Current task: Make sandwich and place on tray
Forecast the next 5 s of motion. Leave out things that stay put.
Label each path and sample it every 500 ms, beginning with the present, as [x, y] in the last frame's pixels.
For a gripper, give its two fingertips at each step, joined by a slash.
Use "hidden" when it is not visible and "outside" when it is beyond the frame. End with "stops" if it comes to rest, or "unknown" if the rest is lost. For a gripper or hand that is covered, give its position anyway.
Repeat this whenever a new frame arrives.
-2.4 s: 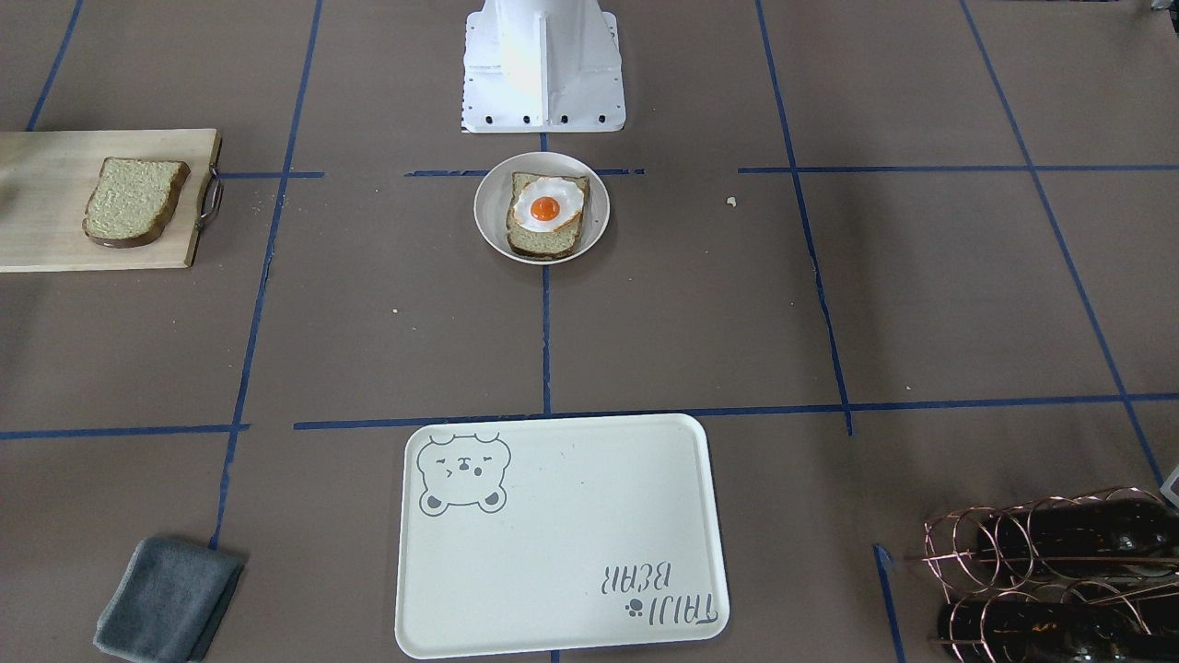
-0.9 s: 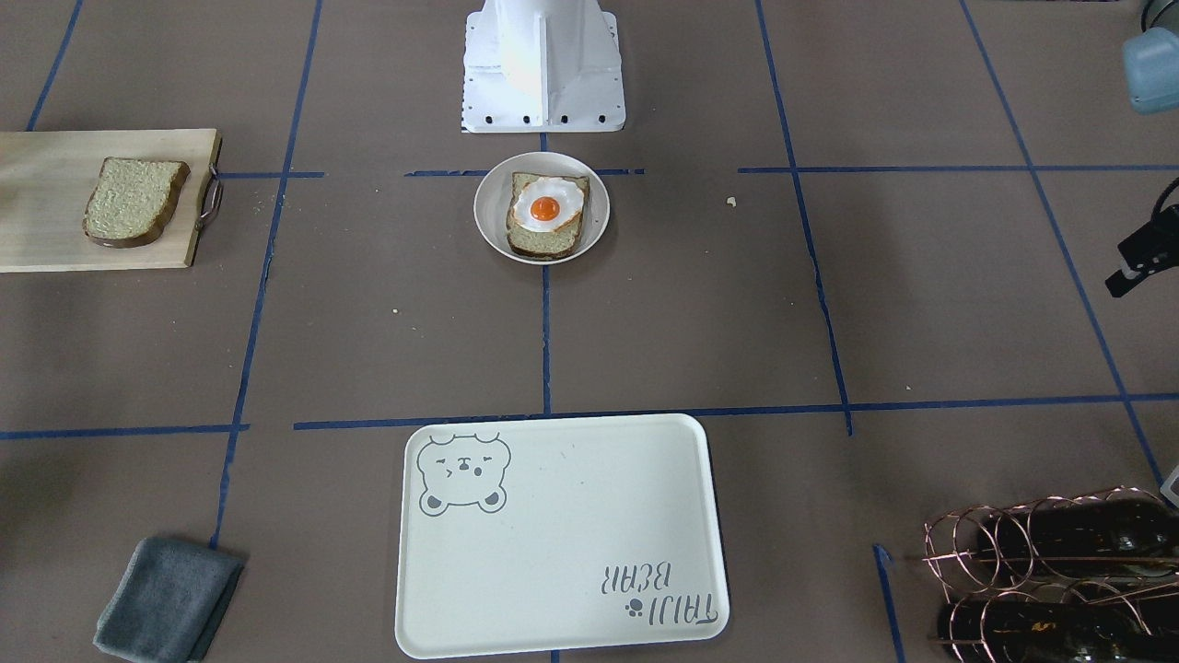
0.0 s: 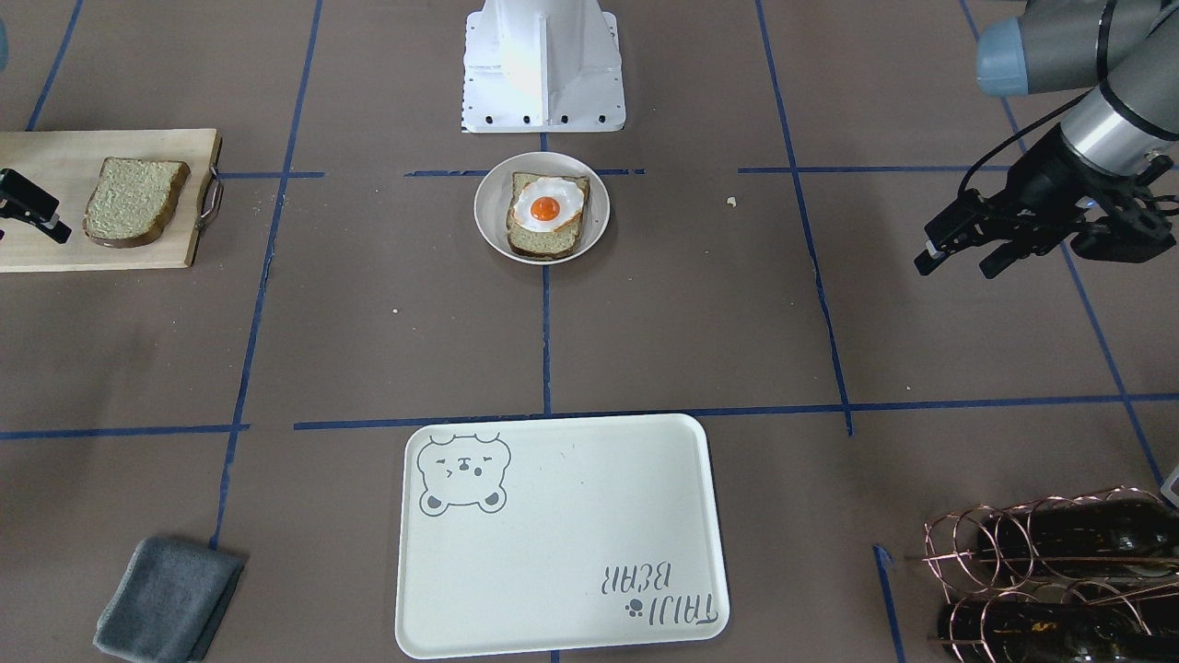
plain bread slice: [135, 201] [135, 201] [135, 201] [135, 201] [135, 201] [138, 200] [145, 198] [161, 198] [228, 205] [295, 212] [411, 213]
robot's left gripper: [983, 274]/[923, 270] [949, 268]/[891, 265] [944, 264]/[886, 261] [941, 263]/[883, 260] [942, 263]/[883, 260] [942, 263]/[884, 261] [943, 264]/[884, 261] [943, 264]/[885, 263] [932, 266]/[874, 265] [881, 268]/[825, 268] [860, 269]/[804, 270]
robot's right gripper: [64, 241]/[2, 244] [89, 207]/[30, 208] [102, 210]/[47, 212] [119, 203]/[64, 206] [125, 196]/[73, 200] [116, 199]/[89, 201] [108, 200]/[101, 200] [122, 192]/[118, 193] [156, 190]/[154, 191] [235, 200]/[234, 201] [370, 214]/[368, 216]

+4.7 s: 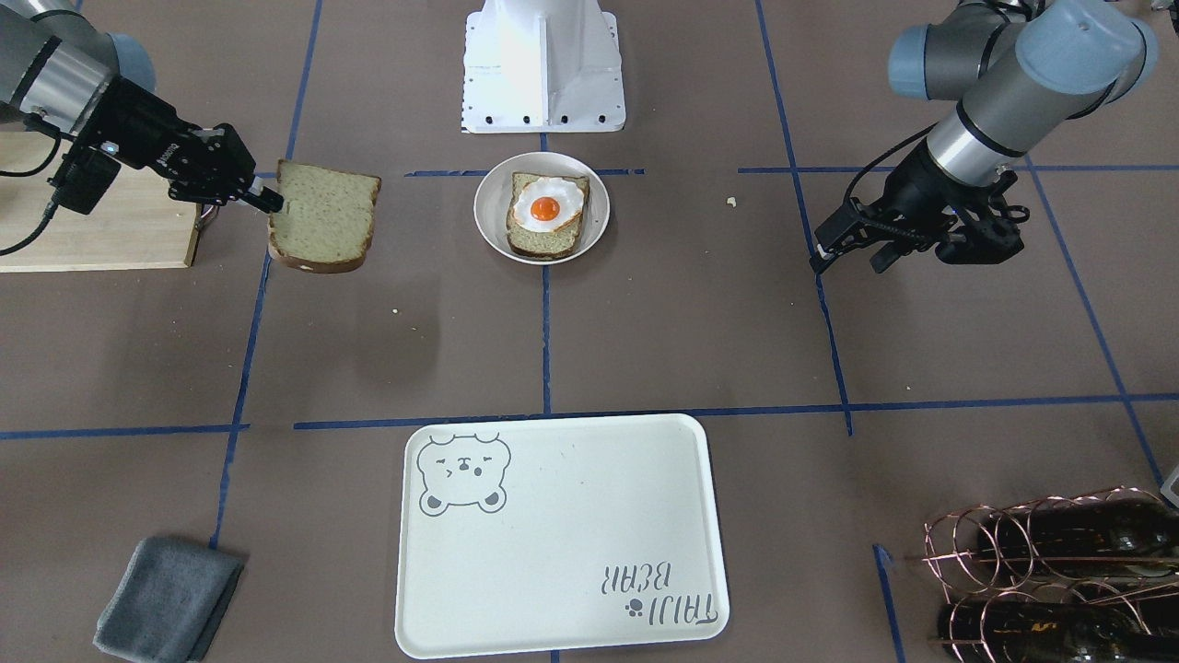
plain bread slice: [324, 215] [476, 211] [532, 199] stops
robot's left gripper: [870, 269]/[815, 269] [856, 270]/[801, 271] [853, 271]/[798, 271] [845, 271]/[790, 272] [804, 263]/[748, 262] [724, 243]/[669, 240] [668, 220]/[623, 217] [636, 218]/[601, 216] [625, 214]/[597, 212] [616, 208]/[592, 206] [609, 207]/[590, 205]
robot's right gripper: [284, 208]/[283, 210] [439, 207]/[437, 208] [506, 189]/[505, 190] [510, 193]/[507, 194] [508, 191]/[467, 207] [439, 220]/[377, 232] [355, 244]/[282, 253] [316, 246]/[239, 259] stops

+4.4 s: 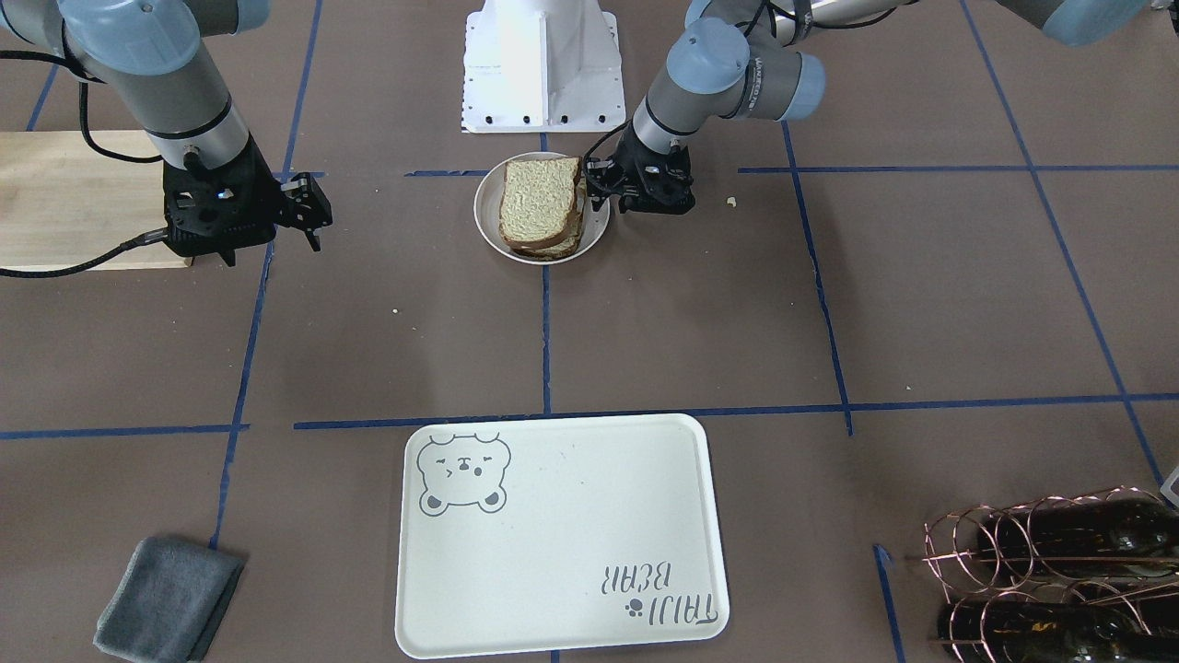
plain bread slice: [540, 203] [539, 203] [538, 203] [534, 201] [529, 199] [541, 220] [561, 322] [561, 426] [566, 491] [564, 516] [559, 524]
white round plate: [542, 208] [541, 208] [540, 208] [536, 206] [531, 204] [541, 221] [561, 322] [560, 422] [563, 491] [562, 515] [559, 523]
bread slice with fried egg: [545, 214] [545, 214] [544, 214] [540, 212] [536, 211] [547, 226] [566, 325] [564, 425] [568, 490] [567, 514] [563, 521]
robot's left gripper: [617, 208]/[593, 206] [609, 206]/[589, 205] [606, 207]/[592, 206] [598, 204]/[595, 204] [590, 194]/[587, 194] [606, 210]/[603, 210] [627, 294]/[624, 295] [609, 370]/[608, 371] [599, 428]/[598, 430] [597, 448]/[596, 450] [593, 451]/[592, 454]
robot's right gripper: [313, 247]/[236, 260] [311, 246]/[233, 260] [310, 246]/[232, 260] [307, 246]/[228, 260] [284, 250]/[203, 262] [209, 253]/[124, 270] [70, 268]/outside outside outside stops

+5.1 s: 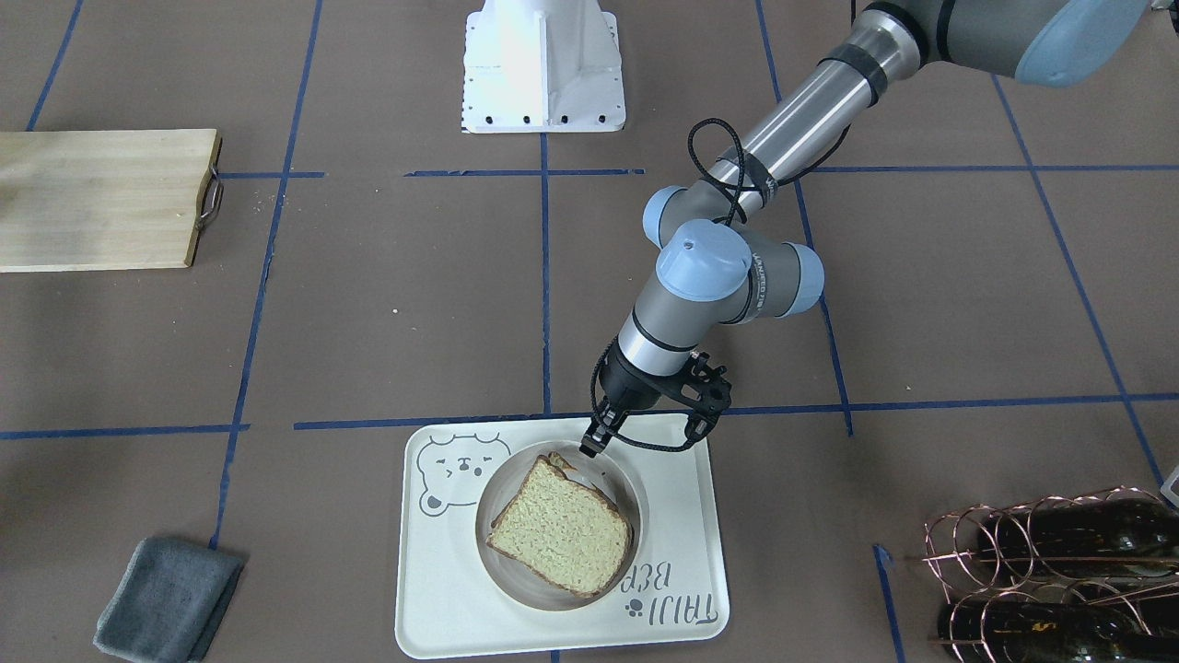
robot's left gripper: [592, 446]/[589, 452] [624, 398]/[598, 427] [696, 337]/[653, 356] [828, 313]/[773, 318] [1002, 322]/[937, 320] outside/[1126, 295] outside outside stops

